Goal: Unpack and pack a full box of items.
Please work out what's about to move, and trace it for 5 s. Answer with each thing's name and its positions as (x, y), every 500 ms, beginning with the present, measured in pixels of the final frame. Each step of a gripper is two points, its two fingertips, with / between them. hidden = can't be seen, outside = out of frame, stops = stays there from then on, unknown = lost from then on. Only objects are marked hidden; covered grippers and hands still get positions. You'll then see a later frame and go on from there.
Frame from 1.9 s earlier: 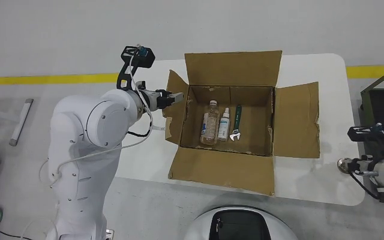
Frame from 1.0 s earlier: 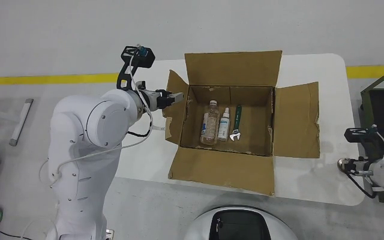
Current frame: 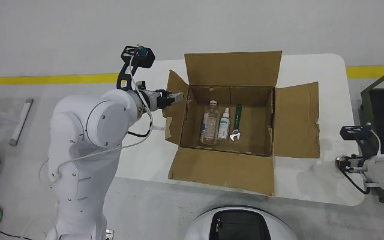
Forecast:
brown cardboard box: (232, 122) (232, 122) (232, 122) (232, 122) (232, 122) (232, 122) (232, 122) (232, 122) (234, 121) (261, 118) (264, 119)
round metal flange: (343, 163) (337, 119) (292, 125) (257, 127) (246, 132) (248, 137) (248, 137) (248, 137) (249, 136) (271, 134) (274, 135)
clear plastic bottle: (210, 124) (210, 124) (210, 124) (210, 124) (210, 124) (210, 124) (210, 124) (210, 124) (211, 124) (224, 121) (227, 121)
white spray bottle: (224, 125) (224, 125) (224, 125) (224, 125) (224, 125) (224, 125) (224, 125) (224, 125) (224, 125) (246, 124) (248, 124)
green-handled adjustable wrench: (236, 124) (236, 124) (236, 124) (236, 124) (236, 124) (236, 124) (236, 124) (236, 124) (236, 123) (257, 121) (260, 122)
robot's right gripper: (343, 162)/(349, 162) (335, 118)/(341, 118) (291, 125)/(296, 123) (251, 124)/(256, 123) (244, 132)/(249, 131) (228, 127)/(255, 119) (297, 79)/(312, 89) (320, 107)/(323, 122) (305, 121)/(305, 122) (336, 114)/(336, 114) (369, 94)/(368, 109)

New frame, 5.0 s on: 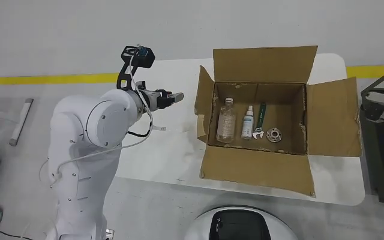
robot's left gripper: (141, 90)/(184, 97) (141, 90)/(184, 97) (141, 90)/(184, 97) (141, 90)/(184, 97) (141, 90)/(184, 97) (146, 95)/(174, 98) (188, 106)/(188, 106) (212, 105)/(213, 105) (223, 110)/(236, 118) (198, 104)/(234, 122) (162, 117)/(198, 132)
robot's right gripper: (369, 94)/(368, 109) outside outside (323, 104)/(323, 104) (287, 125)/(287, 125) (336, 74)/(336, 74) (320, 57)/(319, 58) (307, 53)/(307, 53) (307, 54)/(307, 55) (305, 67)/(305, 67) (294, 88)/(294, 88)

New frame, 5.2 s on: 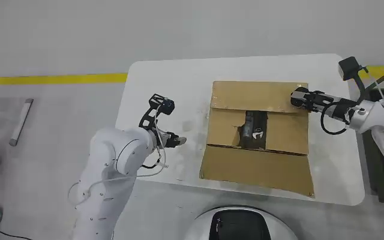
robot's left gripper: (152, 125)/(187, 142) (163, 139)/(188, 169) (171, 131)/(197, 164) (168, 128)/(194, 159) (183, 135)/(205, 171) (189, 111)/(217, 141) (188, 105)/(220, 125) (185, 105)/(217, 124) (169, 105)/(205, 115) (157, 104)/(191, 119) (176, 110)/(205, 131)
robot's right gripper: (290, 94)/(290, 94) (286, 99)/(286, 99) (284, 99)/(284, 99) (285, 96)/(285, 97) (284, 99)/(284, 99) (290, 88)/(290, 88) (291, 87)/(291, 87) (278, 101)/(278, 101) stops

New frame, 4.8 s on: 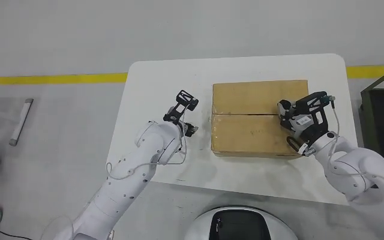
clear tape strip: (206, 118) (207, 116) (208, 109) (216, 103) (224, 103) (233, 104) (243, 108) (253, 111) (260, 113) stops
robot's left gripper: (168, 110)/(198, 130) (179, 103)/(209, 123) (177, 93)/(211, 111) (183, 89)/(218, 108) (196, 82)/(232, 106) (214, 77)/(247, 106) (233, 79)/(265, 110) (253, 82)/(285, 114) (271, 80)/(302, 114) (227, 72)/(267, 94) (145, 100)/(189, 109)
robot's right gripper: (276, 104)/(277, 104) (276, 105)/(276, 105) (276, 105)/(276, 105) (276, 105)/(276, 105) (277, 104)/(278, 104) (322, 83)/(322, 83) (346, 90)/(346, 90) (370, 97)/(370, 97) (382, 101)/(383, 101) (356, 94)/(356, 94) (289, 98)/(289, 98)

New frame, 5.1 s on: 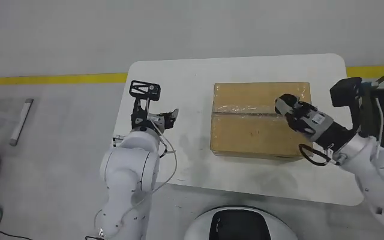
robot's left gripper: (135, 105)/(179, 112) (120, 108)/(164, 114) (129, 104)/(172, 112) (138, 100)/(180, 110) (144, 96)/(186, 108) (150, 93)/(192, 105) (153, 92)/(195, 105) (155, 92)/(196, 106) (155, 92)/(197, 106) (167, 79)/(211, 95) (163, 82)/(208, 94)
robot's right gripper: (274, 101)/(274, 101) (227, 107)/(227, 107) (233, 109)/(234, 109) (246, 105)/(246, 105) (258, 104)/(258, 104) (280, 103)/(280, 102) (303, 102)/(303, 101) (301, 97)/(302, 96) (295, 103)/(295, 103) outside outside

